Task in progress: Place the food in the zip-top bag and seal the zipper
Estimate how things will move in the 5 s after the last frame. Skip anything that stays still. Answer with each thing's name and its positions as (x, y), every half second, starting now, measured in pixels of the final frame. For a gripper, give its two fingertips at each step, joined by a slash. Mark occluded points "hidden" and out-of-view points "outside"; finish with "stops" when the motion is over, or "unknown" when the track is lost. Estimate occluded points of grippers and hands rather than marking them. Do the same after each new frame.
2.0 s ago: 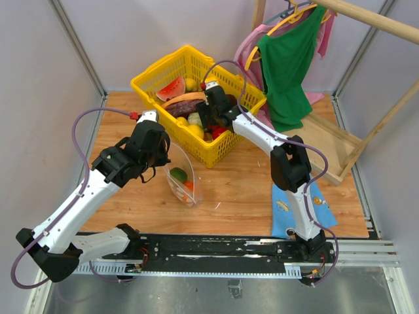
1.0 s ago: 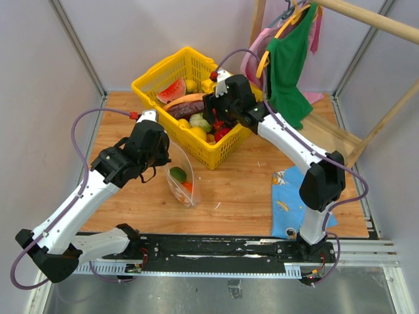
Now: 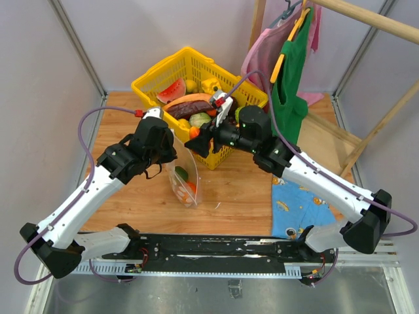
red-orange mango: (197, 135) (189, 149) (194, 161) (195, 174) (191, 185) (185, 186) stops
dark green avocado: (181, 174) (181, 173) (180, 173) (179, 173) (177, 173) (170, 174) (169, 176) stops
small orange fruit: (189, 190) (189, 190) (187, 191) (184, 192) (183, 193) (175, 193) (174, 194) stops
robot's left gripper: (175, 151)/(175, 151) (174, 151)/(174, 151) (174, 152)/(174, 152) (174, 154)/(174, 154) (172, 154)/(172, 154) (166, 154)/(166, 154) (164, 158)/(164, 158) stops
robot's right gripper: (186, 142)/(197, 131) (177, 158)/(187, 146) (180, 165)/(191, 155) (178, 169)/(192, 154) (179, 163)/(192, 146) (193, 135)/(209, 120) (207, 130)/(223, 119) (216, 138)/(232, 128) (217, 142)/(233, 131) (218, 142)/(232, 132) (219, 133)/(233, 122)

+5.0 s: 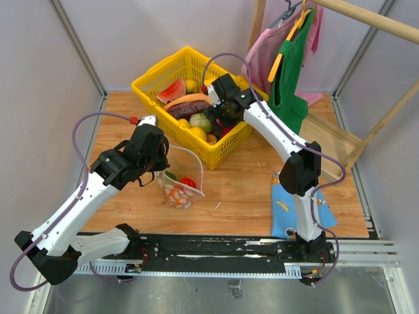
red apple: (225, 128) (219, 116) (205, 117) (190, 145) (185, 160) (183, 167) (180, 171) (175, 180) stops
robot's right gripper: (219, 132)/(233, 121) (208, 117)/(224, 105) (199, 118)/(214, 104) (187, 151)/(196, 135) (180, 169)/(186, 153) (180, 174)/(187, 159) (177, 174)/(185, 156) (181, 168)/(190, 148) (193, 140)/(207, 120) (207, 126)/(224, 112) (229, 122)/(245, 109)

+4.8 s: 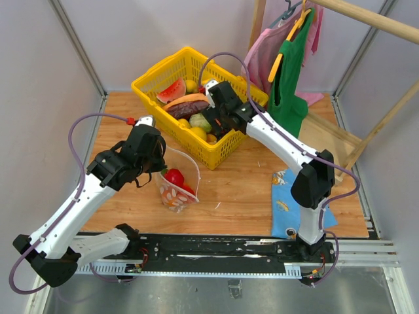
clear polka-dot zip-top bag: (178, 179) (178, 179) (178, 179) (178, 179) (178, 179) (179, 179) (179, 179) (178, 179) (177, 178) (180, 175) (187, 176)
red-orange mango: (186, 192) (186, 192) (186, 192) (186, 192) (186, 192) (185, 193) (185, 194) (184, 194) (185, 194) (188, 189) (196, 187)
bumpy green custard apple: hidden hidden hidden hidden hidden hidden (204, 126) (189, 150) (176, 169) (179, 163) (184, 158)
small orange fruit: (171, 196) (171, 196) (171, 196) (171, 196) (171, 196) (171, 197) (171, 197) (171, 198) (172, 198) (173, 195) (184, 196)
robot's left gripper: (164, 161)/(164, 161) (164, 161)/(164, 161) (164, 161)/(164, 161) (164, 161)/(164, 161) (164, 161)/(164, 161) (165, 160)/(165, 160) (166, 159)/(166, 159) (167, 159)/(167, 159) (167, 160)/(167, 160) (174, 161)/(174, 161) (177, 165)/(177, 165)
robot's right gripper: (220, 124)/(236, 111) (234, 124)/(249, 110) (241, 124)/(253, 110) (239, 122)/(251, 108) (225, 120)/(238, 106) (208, 122)/(223, 107) (197, 139)/(209, 121) (180, 171)/(183, 149) (177, 185)/(178, 166) (175, 176)/(181, 157) (183, 169)/(193, 152)

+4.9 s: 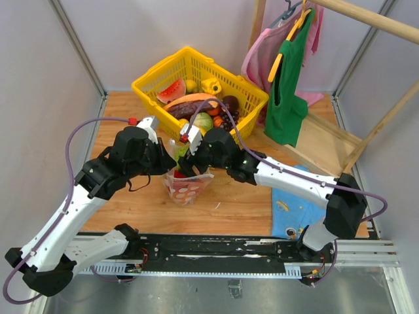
clear polka-dot zip-top bag: (187, 175) (188, 182) (188, 185) (188, 186) (189, 186) (194, 186) (196, 185) (193, 182) (190, 180) (184, 179) (184, 178)
red-orange mango: (195, 186) (200, 193) (202, 197) (203, 197) (206, 197) (212, 196) (215, 194) (211, 193) (207, 192) (200, 192) (200, 191)
red apple: (180, 180) (181, 188) (180, 191) (176, 192) (177, 192) (185, 192) (188, 190) (184, 187) (179, 185) (172, 186) (172, 186)
bumpy green custard apple: (184, 157) (183, 164) (186, 172) (190, 180) (193, 183) (198, 183) (200, 181) (198, 177) (194, 174) (186, 174) (186, 174)
dark green avocado: hidden hidden hidden hidden hidden hidden (189, 180) (183, 178) (177, 176) (169, 178) (169, 179)
small orange fruit: (183, 195) (189, 205) (192, 209) (191, 209) (194, 208) (203, 205) (207, 202) (203, 200) (197, 199) (188, 200) (187, 200)
robot's left gripper: (176, 163)/(176, 163) (176, 170)/(176, 170) (171, 173)/(171, 173) (170, 173)/(170, 173) (169, 174)/(169, 174) (169, 173)/(169, 173) (173, 170)/(173, 170) (171, 171)/(171, 171) (167, 169)/(167, 169) stops
robot's right gripper: (179, 169)/(190, 152) (183, 175)/(192, 157) (175, 186)/(182, 167) (181, 180)/(189, 157) (202, 174)/(212, 161) (197, 170)/(197, 169) (210, 167)/(210, 167) (211, 159)/(212, 158) (208, 155)/(213, 148) (208, 125)/(220, 113) (217, 116)/(232, 105)

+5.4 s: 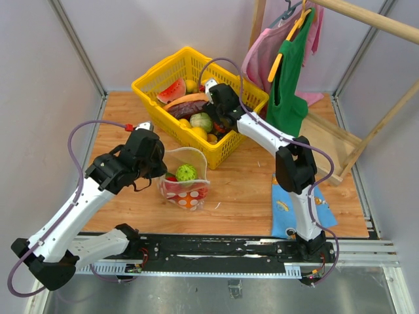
dark purple round fruit: hidden hidden hidden hidden hidden hidden (204, 130) (186, 156) (177, 165) (173, 167) (174, 171)
robot's right gripper: (221, 114)/(236, 103) (222, 107)/(237, 96) (222, 108)/(236, 97) (223, 109)/(237, 98) (216, 107)/(231, 95) (208, 113)/(222, 99) (197, 138)/(207, 121) (181, 165)/(187, 147) (173, 174)/(178, 156) (165, 180)/(169, 161) (165, 178)/(169, 154)

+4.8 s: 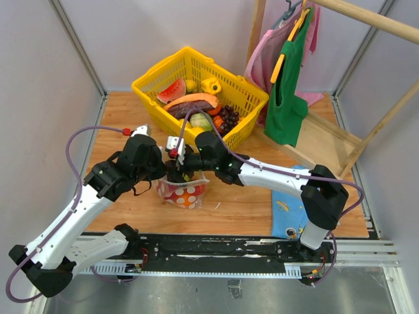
clear polka-dot zip-top bag: (182, 178) (182, 178) (181, 177) (181, 177) (185, 176) (194, 174) (199, 176) (199, 178) (193, 175) stops
red-orange mango: (197, 190) (197, 190) (196, 190) (195, 190) (200, 187) (209, 181) (216, 183) (219, 186) (211, 185) (208, 184) (208, 184)
red apple: (170, 187) (170, 188) (169, 188) (168, 188) (175, 187) (189, 185) (196, 189) (196, 192) (185, 188) (181, 187) (181, 187)
bumpy green custard apple: (183, 172) (183, 171) (183, 172) (183, 172) (187, 170) (195, 167) (200, 170) (202, 175) (196, 171) stops
dark purple round fruit: (173, 169) (177, 176) (178, 177) (178, 177) (179, 174) (182, 170) (185, 172) (186, 174) (180, 169) stops
small orange fruit: (187, 199) (187, 199) (186, 199) (186, 199) (195, 195) (211, 189) (219, 190) (217, 195) (206, 194) (203, 193) (203, 193)
robot's right gripper: (165, 180)/(169, 159) (174, 175)/(180, 150) (197, 178)/(206, 156) (201, 190)/(207, 174) (197, 174)/(198, 173) (206, 175)/(206, 175) (206, 172)/(206, 171) (206, 174)/(207, 174) (212, 177)/(212, 176) (201, 166)/(207, 148) (203, 125)/(216, 110)

